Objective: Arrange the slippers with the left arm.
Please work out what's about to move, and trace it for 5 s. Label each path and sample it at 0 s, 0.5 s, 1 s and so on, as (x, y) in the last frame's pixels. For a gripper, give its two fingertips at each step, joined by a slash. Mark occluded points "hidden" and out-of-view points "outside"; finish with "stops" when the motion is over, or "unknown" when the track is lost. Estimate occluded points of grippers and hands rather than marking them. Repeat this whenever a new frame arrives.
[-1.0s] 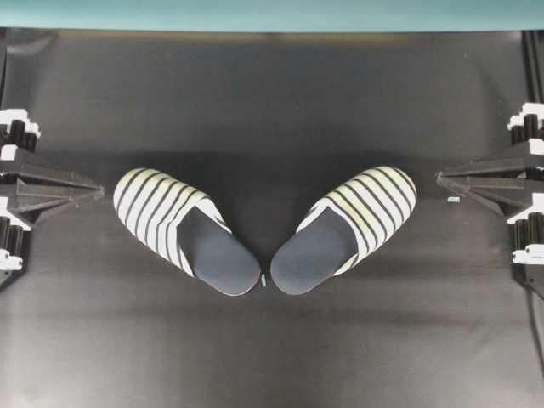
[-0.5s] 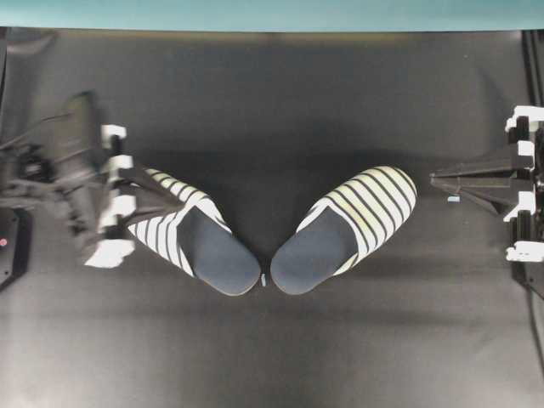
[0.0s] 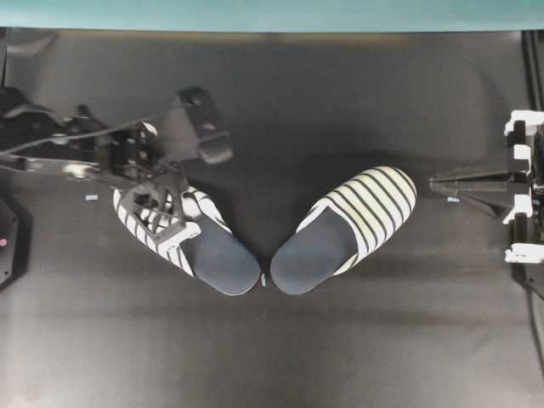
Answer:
striped slipper: (184, 229) (184, 229) (184, 230) (208, 221) (218, 219) (221, 223) (225, 227) (230, 224) (231, 221) stops
left gripper: (173, 189)/(185, 221) (181, 197)/(195, 219) (185, 200)/(190, 208) (206, 192)/(207, 199) (215, 191)/(215, 198) (218, 196)/(218, 203) (222, 200)/(222, 207) (225, 196)/(227, 206) (226, 191)/(224, 219) (282, 201)/(266, 234) (337, 202)/(323, 228)
right gripper: (429, 180)/(429, 186) (431, 182)/(431, 188) (434, 184)/(434, 190) (436, 187)/(436, 193) (436, 189)/(436, 195) (437, 190)/(437, 196) (439, 191)/(439, 197) (439, 191)/(439, 197) (441, 192)/(441, 198) stops

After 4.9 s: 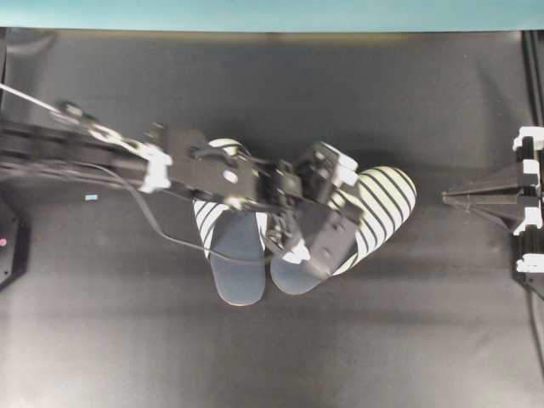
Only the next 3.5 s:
striped slipper: (231, 219) (231, 219) (231, 219) (231, 219) (225, 223) (218, 228) stops
striped slipper: (346, 229) (345, 229) (337, 226) (313, 213) (300, 217) (293, 226) stops
left gripper: (336, 202)/(320, 231) (340, 203)/(331, 219) (335, 199)/(332, 206) (313, 186)/(312, 193) (299, 191)/(299, 197) (290, 200)/(291, 207) stops

